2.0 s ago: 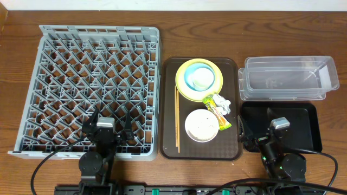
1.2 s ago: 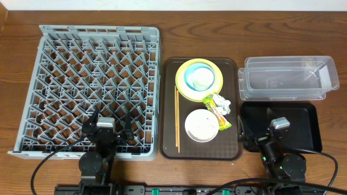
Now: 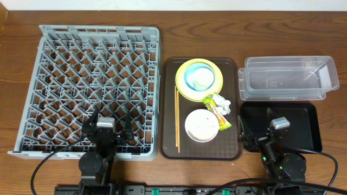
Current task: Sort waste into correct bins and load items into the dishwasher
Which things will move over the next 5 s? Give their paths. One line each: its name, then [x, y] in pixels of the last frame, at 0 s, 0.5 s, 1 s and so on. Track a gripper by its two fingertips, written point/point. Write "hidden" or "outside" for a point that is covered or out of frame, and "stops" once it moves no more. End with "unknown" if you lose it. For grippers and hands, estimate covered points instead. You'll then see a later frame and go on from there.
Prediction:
robot's left gripper: [98, 110]/[127, 111] [98, 110]/[127, 111] [98, 110]/[127, 111] [98, 110]/[127, 111] [98, 110]/[127, 111] [98, 112]/[127, 112] [97, 109]/[127, 107] [108, 98]/[136, 91] [134, 102]/[136, 102] [154, 110]/[155, 110] [165, 116]/[178, 117]

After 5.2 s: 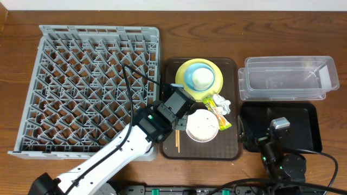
wooden chopstick: [176, 116] [176, 116] [176, 116] [176, 116] [176, 116] [174, 116] [175, 115] [157, 96] [149, 92] [149, 96] [149, 99]
robot's left gripper: [169, 111]/[179, 113] [172, 114]/[178, 115] [172, 115]/[173, 115] [172, 115]/[175, 115] [172, 116]/[176, 115] [173, 117]/[175, 117] [173, 116]/[175, 116] [154, 99]/[156, 99] [143, 95]/[144, 95] [145, 98]/[146, 98] [146, 99]/[147, 99]

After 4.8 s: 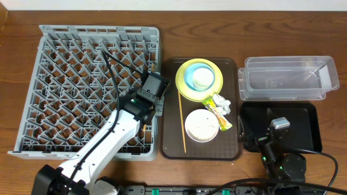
wooden chopstick: [149, 99] [149, 100] [149, 101] [151, 106] stops
robot's left gripper: [146, 99]/[147, 99] [147, 101]/[148, 101] [146, 101]/[148, 101] [146, 101]/[147, 101] [150, 100]/[152, 100] [166, 108]/[171, 107] [176, 112]/[185, 112] [178, 113]/[182, 113] [176, 112]/[180, 111] [177, 112]/[180, 112] [177, 114]/[182, 113]

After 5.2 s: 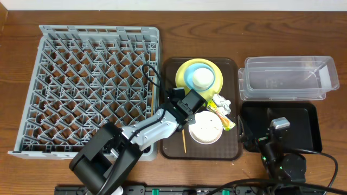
wooden chopstick: [182, 122] [182, 122] [178, 122] [178, 122] [176, 121] [172, 116] [167, 110] [158, 104] [148, 102] stops
robot's left gripper: [178, 114]/[182, 113] [174, 113]/[182, 112] [174, 114]/[177, 113] [174, 114]/[177, 113] [175, 113]/[176, 113] [175, 113]/[178, 113] [176, 111]/[177, 111] [153, 93]/[154, 93] [144, 92]/[145, 92] [147, 93]/[149, 94] [142, 92]/[143, 92]

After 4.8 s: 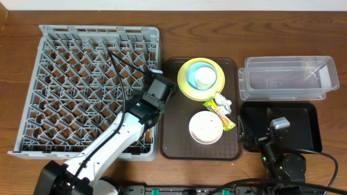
robot's left gripper: [146, 93]/[147, 93] [143, 93]/[145, 93] [138, 93]/[150, 94] [130, 91]/[154, 92] [129, 89]/[156, 90] [115, 83]/[142, 73] [93, 91]/[118, 76] [96, 103]/[121, 89] stops
robot's right gripper: [240, 115]/[267, 110] [240, 115]/[267, 110] [240, 115]/[267, 110] [240, 115]/[267, 110] [236, 117]/[261, 109] [250, 121]/[280, 117] [236, 115]/[257, 113] [234, 120]/[234, 120] [223, 128]/[223, 128] [229, 114]/[229, 114] [244, 118]/[244, 118]

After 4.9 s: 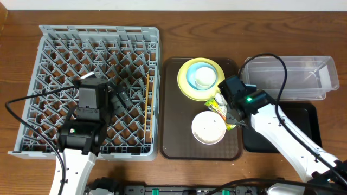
white bowl: [209, 128] [209, 128] [209, 128] [209, 128] [209, 128] [206, 128] [199, 127] [186, 127] [195, 129] [201, 129] [201, 129]
robot's right gripper: [244, 117]/[244, 117] [243, 124]/[243, 124] [235, 127]/[235, 127] [227, 127]/[228, 127] [221, 125]/[221, 125] [232, 124]/[232, 124] [224, 128]/[224, 128] [205, 125]/[206, 125] [210, 133]/[216, 131] [217, 126]/[223, 125] [225, 121]/[225, 121]

